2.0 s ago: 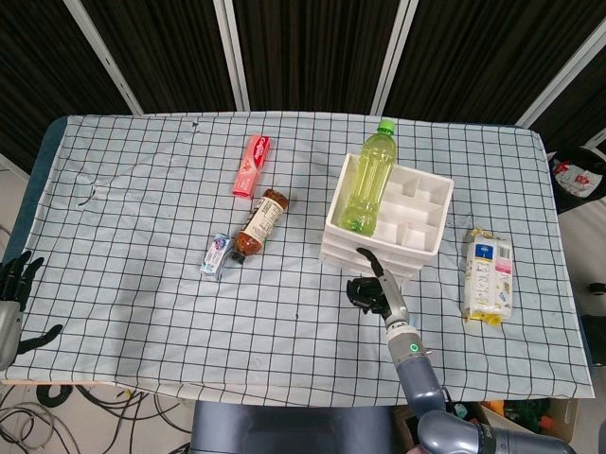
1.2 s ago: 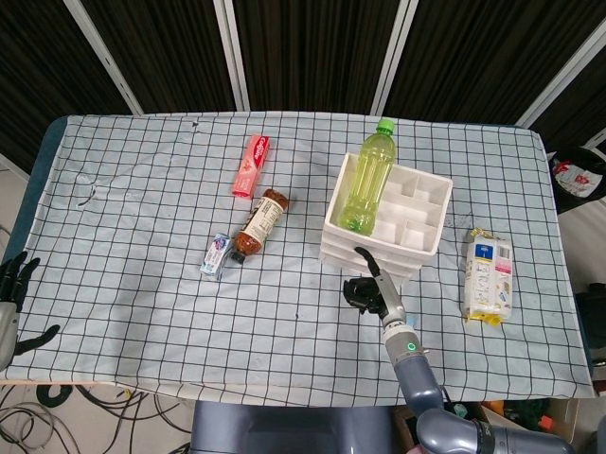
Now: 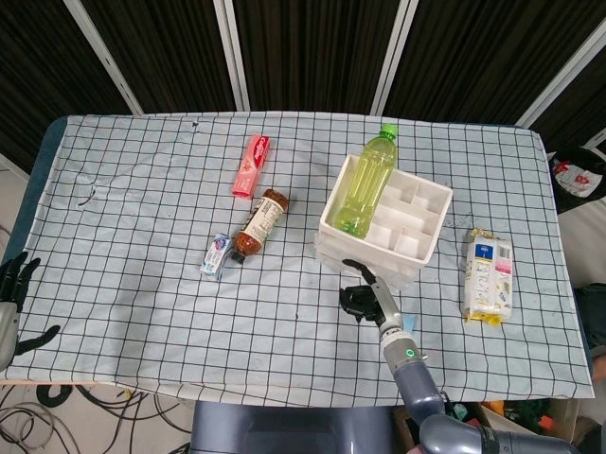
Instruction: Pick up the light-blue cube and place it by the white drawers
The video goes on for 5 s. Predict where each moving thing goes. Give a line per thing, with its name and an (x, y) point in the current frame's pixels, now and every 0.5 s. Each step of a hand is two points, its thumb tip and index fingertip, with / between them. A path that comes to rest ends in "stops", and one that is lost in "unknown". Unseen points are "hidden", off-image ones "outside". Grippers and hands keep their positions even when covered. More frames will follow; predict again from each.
right robot hand: (341, 289)/(343, 261) (337, 302)/(337, 271) (332, 319)/(338, 277) (342, 338)/(332, 324) (366, 338)/(355, 320) (381, 313)/(370, 279) (385, 306)/(380, 266) (382, 308)/(374, 279) (373, 314)/(366, 276) (380, 324)/(374, 279) (423, 335)/(420, 287)

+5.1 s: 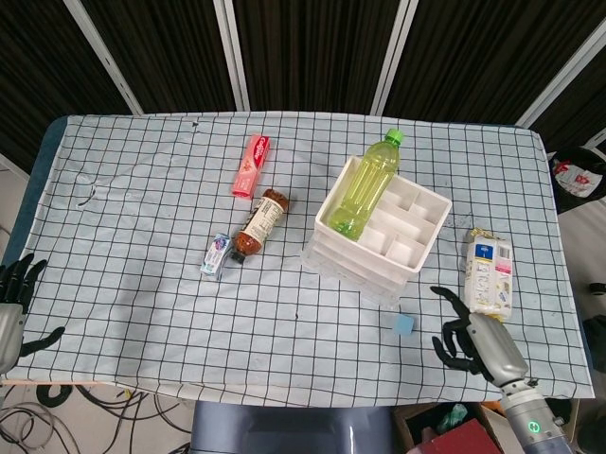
light-blue cube: (403, 324) (403, 324) (403, 324) (403, 324) (403, 324) (403, 324) (402, 326) (410, 329) (417, 316) (409, 296) (396, 281)
right robot hand: (434, 338)/(431, 288) (441, 361)/(434, 318) (415, 368)/(413, 319) (407, 349)/(407, 309) (408, 341)/(412, 310) (402, 338)/(406, 315) (399, 335)/(405, 317) (407, 338)/(413, 319) (415, 326)/(421, 304) (408, 307)/(414, 283) (394, 292)/(400, 270)

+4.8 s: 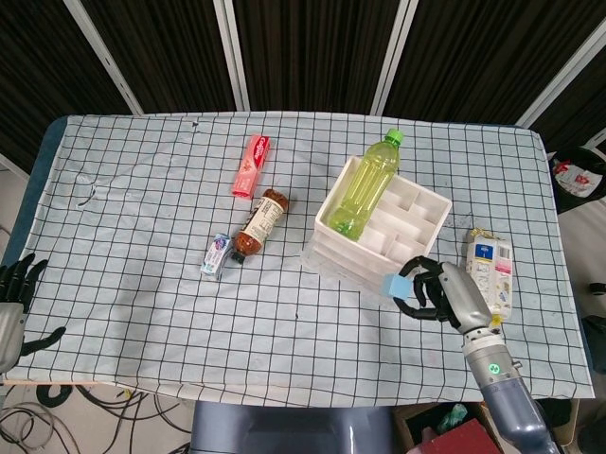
light-blue cube: (397, 287) (396, 273) (394, 280) (393, 283) (393, 283) (393, 283) (393, 283) (393, 283) (397, 277) (401, 268) hidden
right robot hand: (395, 298)/(401, 275) (392, 284)/(399, 263) (392, 285)/(396, 258) (391, 290)/(396, 272) (384, 319)/(393, 319) (362, 335)/(372, 339) (343, 333)/(351, 337) (331, 325)/(338, 330) (327, 308)/(334, 314) (337, 290)/(345, 294) (350, 286)/(358, 292)

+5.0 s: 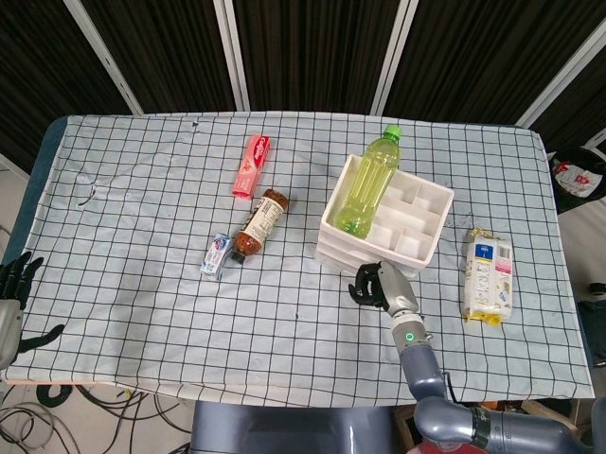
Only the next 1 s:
right robot hand: (350, 286)/(358, 292) (354, 280)/(361, 286) (363, 293)/(370, 299)

